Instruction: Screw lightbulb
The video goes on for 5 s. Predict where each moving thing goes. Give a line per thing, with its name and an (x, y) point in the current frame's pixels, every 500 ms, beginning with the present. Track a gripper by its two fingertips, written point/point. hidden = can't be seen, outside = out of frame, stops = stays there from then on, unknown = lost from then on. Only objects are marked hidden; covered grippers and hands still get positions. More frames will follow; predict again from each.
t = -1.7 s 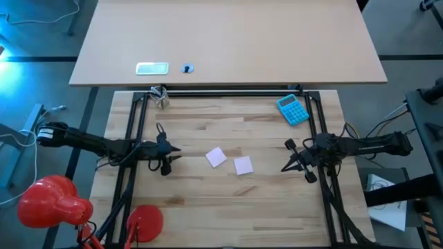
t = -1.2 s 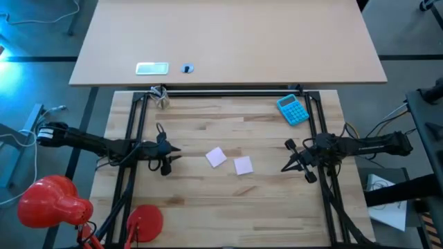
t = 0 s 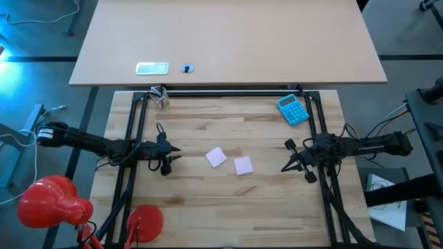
left gripper: (181, 150)/(182, 156) (181, 150)/(182, 156) (185, 146)/(185, 152) (186, 137)/(187, 144) (183, 130)/(185, 137) (185, 125)/(188, 131) (180, 130)/(183, 136) (174, 141)/(174, 148) (169, 150)/(165, 159) (152, 164)/(142, 172) (125, 184)/(110, 189)
right gripper: (281, 170)/(282, 172) (281, 170)/(282, 172) (284, 167)/(285, 168) (287, 163)/(288, 165) (276, 151)/(277, 153) (262, 145)/(263, 151) (249, 141)/(250, 151) (233, 140)/(234, 154) (220, 152)/(222, 166) (211, 162)/(211, 177) (203, 167)/(199, 183)

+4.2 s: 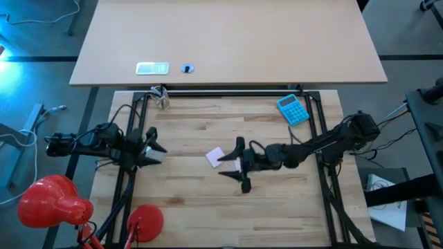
left gripper: (167, 152)/(162, 163) (141, 172)/(129, 179) (115, 192)/(97, 195) (120, 209)/(101, 215) (122, 225)/(101, 230) (120, 235)/(99, 237) (119, 247)/(97, 244) (117, 248)/(96, 248) (114, 248)/(97, 248) (110, 248)/(98, 248) (106, 248)/(99, 248)
right gripper: (217, 160)/(218, 173) (208, 164)/(206, 179) (199, 169)/(194, 186) (199, 162)/(192, 179) (202, 159)/(193, 173) (202, 157)/(194, 171) (203, 158)/(194, 171) (205, 160)/(196, 173) stops

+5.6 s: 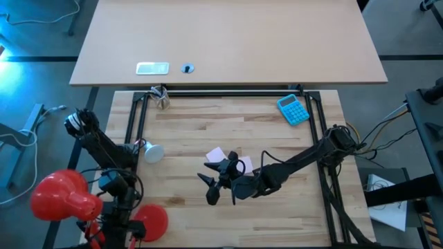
red desk lamp: (95, 211) (124, 187) (171, 147) (199, 147) (206, 152) (207, 153) (209, 156) (212, 160) stops
white lightbulb: (153, 151) (152, 151) (149, 147) (156, 137) (162, 127) (164, 119) (164, 114) stops
left gripper: (105, 248)/(99, 247) (145, 212)/(140, 213) (204, 156)/(201, 159) (235, 154)/(233, 157) (241, 159)/(239, 162) (240, 161)/(238, 165) (239, 164)/(237, 168) (234, 166)/(230, 170) (219, 167)/(211, 174) (201, 173)/(192, 183) (196, 176)/(189, 187)
right gripper: (204, 163)/(197, 173) (203, 161)/(198, 173) (223, 142)/(220, 155) (247, 138)/(240, 148) (259, 142)/(249, 152) (257, 143)/(252, 157) (256, 142)/(253, 156) (257, 145)/(255, 161) (258, 149)/(256, 164) (259, 150)/(257, 166) (260, 152)/(259, 167)

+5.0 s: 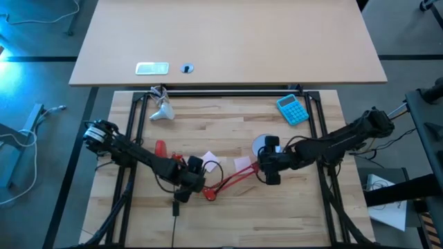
red desk lamp: (215, 163) (211, 166) (209, 165) (208, 165) (205, 163) (201, 158) stops
left gripper: (196, 176)/(189, 187) (194, 181)/(191, 188) (194, 183)/(192, 188) (193, 182)/(191, 188) (188, 179)/(187, 185) (185, 166)/(184, 177) (166, 138)/(169, 152) (154, 135)/(159, 150) (156, 134)/(162, 147) (159, 127)/(166, 139) (160, 110)/(168, 123)
right gripper: (260, 152)/(259, 167) (263, 149)/(260, 162) (262, 145)/(260, 158) (257, 140)/(257, 154) (258, 140)/(257, 155) (254, 136)/(254, 152) (242, 143)/(244, 162) (234, 155)/(234, 175) (232, 191)/(233, 213) (242, 222)/(243, 243) (248, 223)/(246, 246)

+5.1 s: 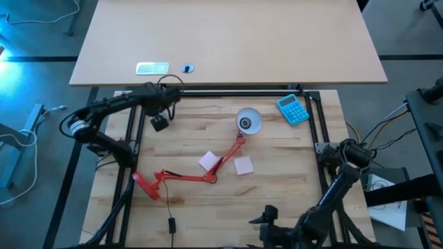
white lightbulb: (163, 112) (163, 112) (176, 119) (190, 127) (194, 130) (208, 129) (234, 122) (254, 116) stops
left gripper: (160, 107)/(169, 119) (158, 109)/(164, 119) (170, 116)/(172, 123) (184, 123)/(185, 130) (188, 126)/(188, 134) (201, 125)/(202, 133) (227, 117)/(228, 128) (248, 111)/(248, 123) (247, 111)/(247, 125) stops
right gripper: (248, 222)/(246, 245) (249, 218)/(246, 239) (245, 202)/(242, 223) (240, 186)/(239, 207) (243, 171)/(243, 192) (250, 145)/(249, 165) (252, 122)/(250, 141) (254, 105)/(250, 122) (253, 106)/(248, 122) stops

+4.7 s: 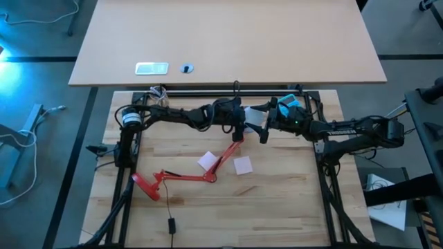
white lightbulb: (251, 117) (251, 116) (249, 114) (247, 113) (245, 113) (243, 113) (241, 113) (239, 113) (239, 113) (239, 113) (236, 115)
left gripper: (246, 109)/(246, 127) (247, 109)/(247, 127) (243, 106)/(244, 125) (240, 105)/(242, 124) (238, 105)/(240, 123) (236, 105)/(237, 122) (233, 106)/(234, 122) (232, 107)/(234, 123) (236, 111)/(239, 124) (232, 109)/(233, 119) (235, 111)/(232, 118)
right gripper: (250, 107)/(244, 123) (251, 107)/(245, 122) (248, 110)/(244, 127) (246, 113)/(242, 129) (242, 113)/(239, 129) (241, 113)/(237, 128) (250, 108)/(245, 123) (258, 106)/(251, 121) (258, 116)/(255, 126) (252, 117)/(253, 119) (248, 116)/(248, 118)

